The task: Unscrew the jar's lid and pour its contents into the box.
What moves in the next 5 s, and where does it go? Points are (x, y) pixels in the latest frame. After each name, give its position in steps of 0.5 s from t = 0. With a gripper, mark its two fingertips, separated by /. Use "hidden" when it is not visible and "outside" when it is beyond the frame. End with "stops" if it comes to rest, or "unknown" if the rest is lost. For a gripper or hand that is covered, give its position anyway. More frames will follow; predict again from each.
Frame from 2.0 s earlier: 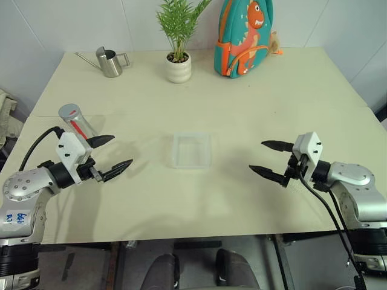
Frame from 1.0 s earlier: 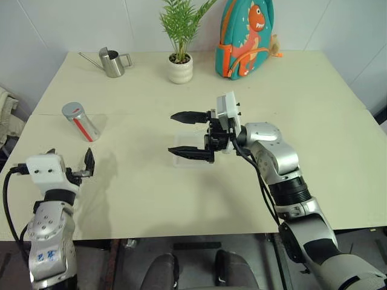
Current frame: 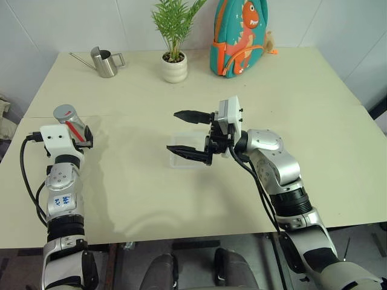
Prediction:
silver jar with red stripe: (74, 127) (73, 127) (90, 126) (132, 124) (171, 123) (173, 129) (175, 133) (175, 141) (173, 151) (171, 150) (168, 148)
gray lid with red arrow: (65, 113) (64, 113) (83, 111) (127, 106) (166, 103) (171, 110) (174, 113) (173, 121) (171, 132) (168, 131) (166, 129)
left gripper: (55, 126)/(86, 125) (57, 118)/(88, 117) (82, 115)/(102, 116) (131, 112)/(145, 120) (175, 111)/(183, 124) (179, 118)/(186, 132) (182, 121)/(189, 136) (185, 130)/(191, 145) (187, 140)/(192, 157) (184, 137)/(190, 154) (181, 135)/(187, 150)
right gripper: (173, 114)/(166, 147) (176, 112)/(167, 144) (178, 108)/(168, 138) (180, 97)/(167, 126) (179, 92)/(164, 119) (175, 97)/(160, 123) (172, 101)/(158, 122) (165, 112)/(162, 133) (159, 121)/(164, 146) (158, 114)/(158, 142) (156, 108)/(151, 138)

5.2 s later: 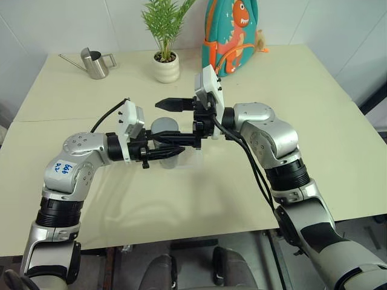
right gripper: (155, 105)/(149, 136) (180, 92)/(173, 121) (181, 92)/(177, 121) (161, 101)/(158, 131) (167, 101)/(162, 130) (185, 90)/(181, 117) (172, 91)/(168, 120) (152, 103)/(148, 135) (162, 102)/(159, 131) (168, 101)/(167, 130) (157, 106)/(157, 136)

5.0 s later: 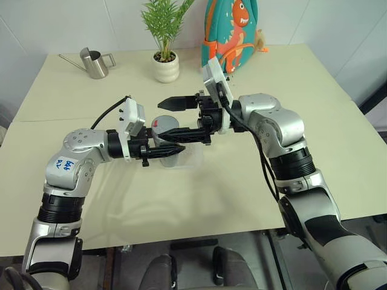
silver jar with red stripe: (167, 144) (168, 143) (166, 141) (160, 140) (156, 138) (150, 132) (159, 120) (177, 97) (180, 102) (169, 102) (122, 104)
gray lid with red arrow: (165, 126) (168, 107) (195, 107) (258, 143) (254, 146) (256, 146) (259, 147) (262, 149) (262, 149) (261, 148) (259, 148)
left gripper: (180, 132)/(186, 147) (180, 131)/(186, 146) (179, 129)/(185, 144) (173, 127)/(180, 143) (169, 126)/(176, 141) (162, 120)/(170, 134) (169, 116)/(173, 115) (187, 105)/(192, 88) (191, 107)/(197, 101) (182, 105)/(185, 98) (126, 104)/(135, 91)
right gripper: (157, 106)/(157, 136) (158, 93)/(158, 115) (188, 98)/(185, 111) (258, 135)/(247, 142) (257, 122)/(243, 139) (235, 116)/(228, 142) (226, 129)/(222, 157) (235, 140)/(227, 165) (235, 140)/(225, 163) (234, 141)/(224, 163) (232, 143)/(223, 165)

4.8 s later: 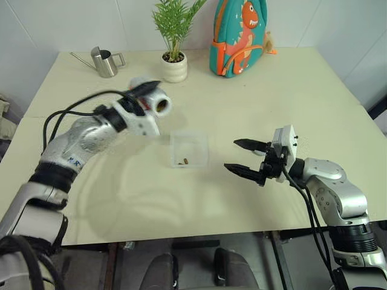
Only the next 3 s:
silver jar with red stripe: (149, 97) (80, 115) (55, 149) (52, 152) (51, 156) (49, 159) (46, 160)
left gripper: (163, 101)/(161, 82) (72, 109)/(94, 106) (42, 138)/(64, 137) (46, 146)/(69, 146) (44, 158)/(71, 158) (40, 179)/(73, 180) (96, 155)/(119, 173)
right gripper: (233, 141)/(224, 164) (229, 144)/(221, 167) (226, 141)/(217, 163) (222, 138)/(214, 162) (218, 139)/(211, 163) (216, 140)/(209, 164) (232, 128)/(224, 152)

